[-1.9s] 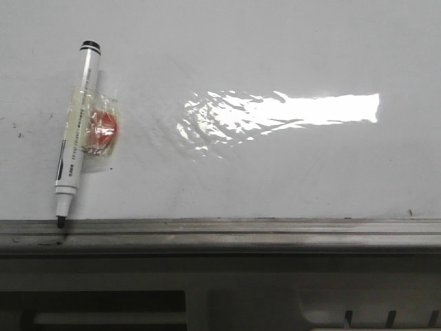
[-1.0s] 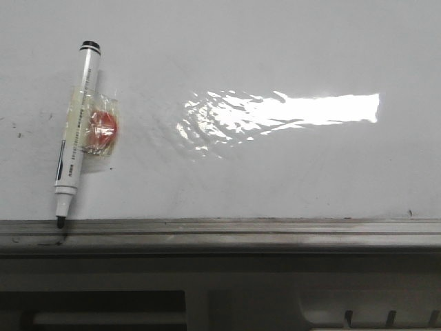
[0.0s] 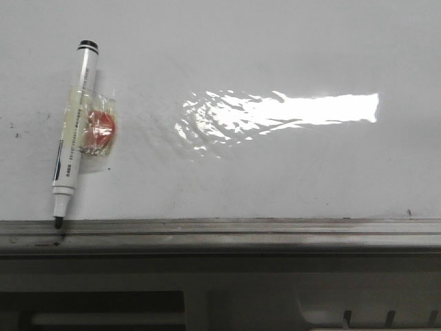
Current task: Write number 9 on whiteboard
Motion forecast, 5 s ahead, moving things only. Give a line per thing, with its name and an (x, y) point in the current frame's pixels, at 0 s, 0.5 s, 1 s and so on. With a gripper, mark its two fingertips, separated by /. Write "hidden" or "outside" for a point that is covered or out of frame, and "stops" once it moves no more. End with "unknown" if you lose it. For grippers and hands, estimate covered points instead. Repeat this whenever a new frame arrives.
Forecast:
white marker with taped red magnet: (81, 131) (81, 131) (81, 131) (91, 130) (144, 123) (177, 116) (182, 110) (254, 43) hidden (420, 3) (347, 3)
left gripper: outside outside (35, 137)/(13, 146) (98, 158)/(63, 166) (141, 197)/(116, 187) (170, 222)/(150, 200) (174, 221)/(155, 193) (134, 112)/(114, 128) outside outside outside
right gripper: outside outside outside outside outside (293, 29)/(317, 17) (109, 72)/(148, 59) outside outside outside outside

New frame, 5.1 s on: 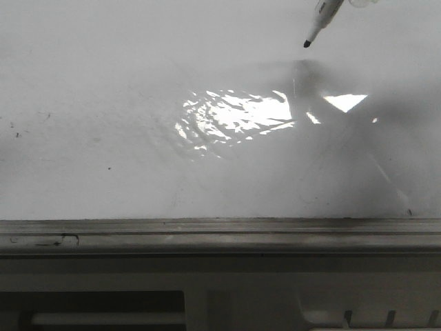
white marker with taped red magnet: (332, 3) (314, 3) (321, 3) (298, 9) (275, 16) (222, 26) (216, 36) (207, 44) (204, 50) (182, 112) (160, 133)
left gripper: outside outside outside outside outside (165, 159)/(169, 128) (220, 141)/(202, 125) (238, 142)/(210, 129) (235, 155)/(207, 136) (197, 240)/(186, 212) (170, 225)/(155, 212)

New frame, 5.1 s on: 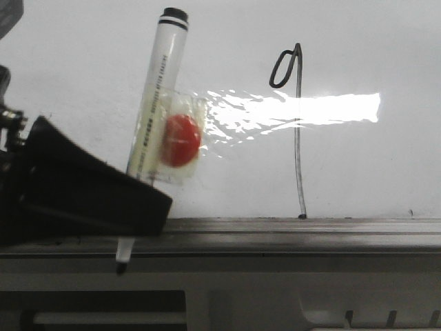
white marker with taped red magnet: (156, 134) (152, 70) (170, 53) (173, 68) (176, 74) stops
left gripper: (166, 216)/(148, 207) (170, 123)/(150, 120) (195, 96)/(171, 102) (185, 87)/(143, 103) (99, 87)/(28, 105) outside outside outside outside outside outside

